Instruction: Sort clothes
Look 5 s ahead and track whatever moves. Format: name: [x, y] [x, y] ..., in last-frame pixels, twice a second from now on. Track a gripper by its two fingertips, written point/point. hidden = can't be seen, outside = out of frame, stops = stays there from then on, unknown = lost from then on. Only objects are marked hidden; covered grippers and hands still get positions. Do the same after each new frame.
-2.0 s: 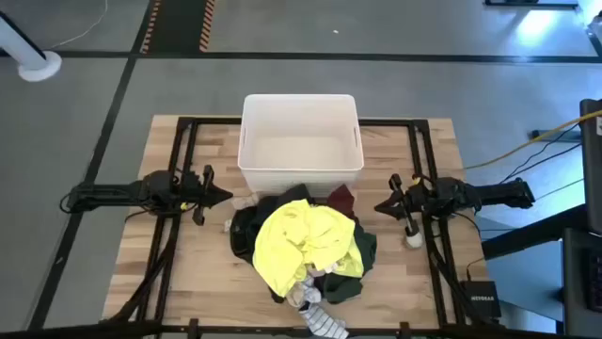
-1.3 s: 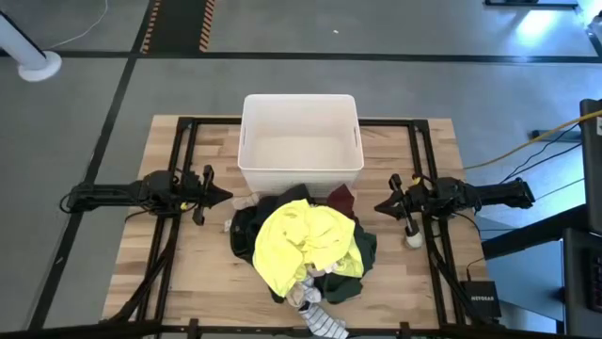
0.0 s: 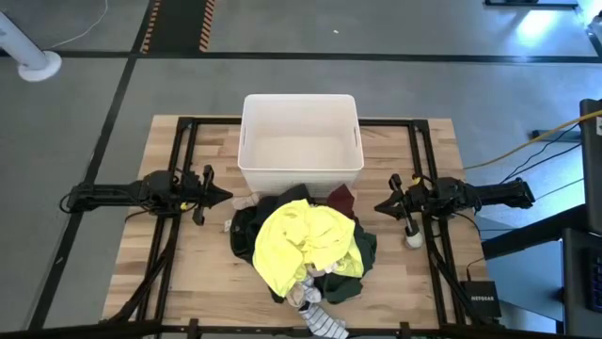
robot's left gripper: [233, 196]/[233, 197] [232, 194]/[232, 195] [211, 180]/[211, 180] [244, 190]/[244, 190] [300, 201]/[300, 201] [311, 151]/[311, 151] [290, 79]/[298, 92] [267, 50]/[279, 62] [267, 49]/[279, 61] [265, 45]/[276, 56] [298, 132]/[302, 146]

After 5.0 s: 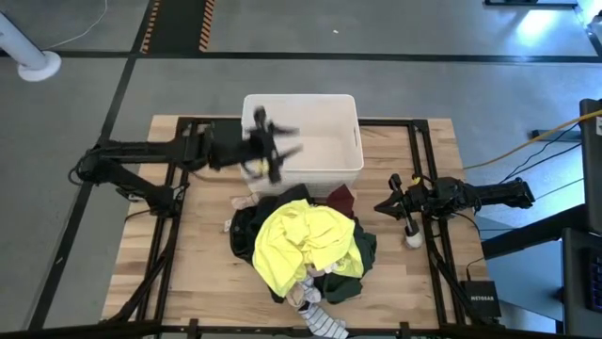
yellow shirt: [305, 243] [305, 243] [310, 248] [314, 242] [316, 242] [317, 230] [317, 199] [312, 161] [314, 178] [316, 187] [317, 196]
maroon cloth: [337, 217] [337, 217] [342, 223] [342, 225] [342, 226] [342, 228] [340, 231] stops
robot's left gripper: [298, 132]/[302, 146] [290, 209]/[288, 223] [311, 227]/[309, 241] [318, 222]/[317, 229] [328, 221]/[327, 222] [329, 188]/[329, 189] [305, 107]/[306, 108] [259, 18]/[260, 19] [298, 58]/[299, 59] [295, 95]/[296, 96] [288, 104]/[291, 109]

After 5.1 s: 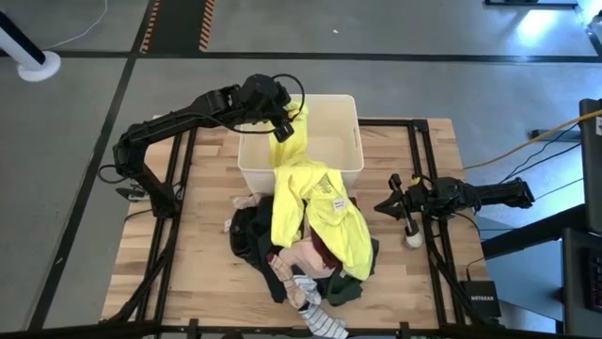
yellow shirt: [317, 198] [318, 203] [318, 203] [318, 204] [318, 204] [319, 202] [322, 157] [287, 115] [286, 128] [292, 141] [293, 147]
robot's left gripper: [287, 103]/[291, 111] [287, 114]/[291, 131] [320, 188]/[316, 204] [330, 186]/[324, 198] [332, 184]/[330, 187] [343, 175]/[343, 175] [316, 85]/[316, 85] [269, 14]/[269, 14] [294, 68]/[295, 68] [317, 102]/[318, 102] [315, 123]/[315, 124]

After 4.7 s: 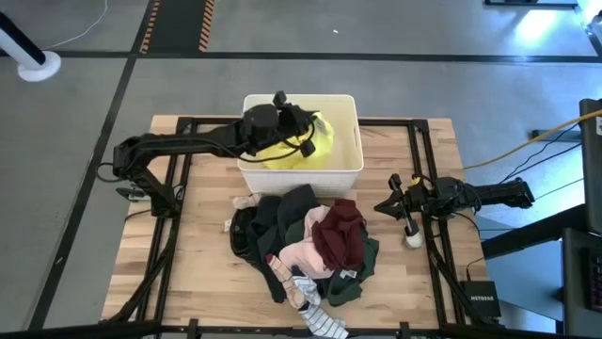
robot's left gripper: [320, 112]/[320, 113] [315, 120]/[315, 121] [310, 115]/[316, 125] [297, 121]/[304, 132] [293, 140]/[298, 151] [273, 131]/[280, 141] [321, 135]/[323, 149] [306, 141]/[308, 156] [277, 133]/[280, 147] [276, 129]/[279, 143] [283, 134]/[285, 149]
robot's right gripper: [375, 211]/[374, 208] [375, 210]/[374, 208] [375, 210]/[374, 208] [374, 207]/[373, 205] [374, 206]/[373, 204] [374, 206]/[373, 204] [374, 206]/[373, 204] [374, 201]/[374, 199] [389, 175]/[389, 174] [374, 184]/[373, 177] [359, 208]/[357, 195]

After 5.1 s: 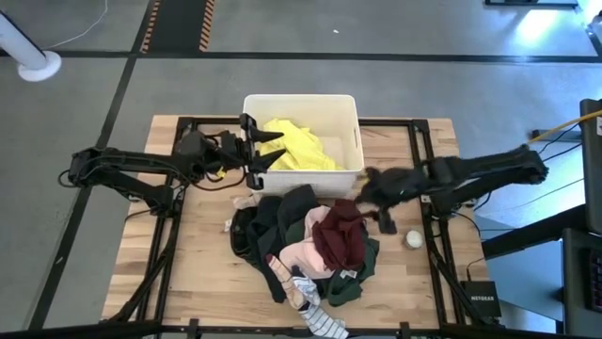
maroon cloth: [339, 234] [339, 234] [339, 233] [336, 224] [336, 197] [338, 143] [334, 105] [321, 125] [313, 140] [313, 146] [316, 155]
beige plaid sock: [287, 282] [287, 282] [287, 282] [286, 283] [286, 284] [285, 284] [285, 284] [283, 286] [275, 292] [265, 299] [265, 299]
robot's right gripper: [356, 219]/[353, 206] [344, 240]/[339, 227] [338, 240]/[334, 228] [335, 225]/[335, 223] [340, 188]/[340, 188] [352, 118]/[352, 117] [342, 85]/[342, 84] [322, 114]/[323, 114] [319, 128]/[321, 125] [321, 128]/[328, 115] [342, 149]/[345, 134]

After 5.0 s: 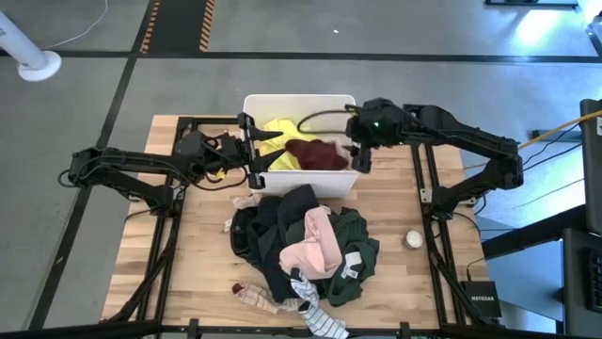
pink cloth: [313, 247] [313, 247] [313, 247] [313, 246] [312, 246] [312, 239] [321, 214] [333, 149] [335, 106] [329, 119] [323, 131]
white striped sock: [305, 290] [305, 290] [305, 290] [305, 290] [305, 290] [304, 289] [297, 299] [283, 317] stops
robot's right gripper: [342, 149]/[345, 134] [338, 207]/[335, 191] [334, 247]/[326, 232] [325, 263]/[315, 250] [316, 258]/[306, 247] [319, 239]/[319, 238] [332, 204]/[332, 203] [346, 131]/[346, 130] [345, 90]/[346, 89] [328, 102]/[329, 102] [322, 114]/[323, 114]

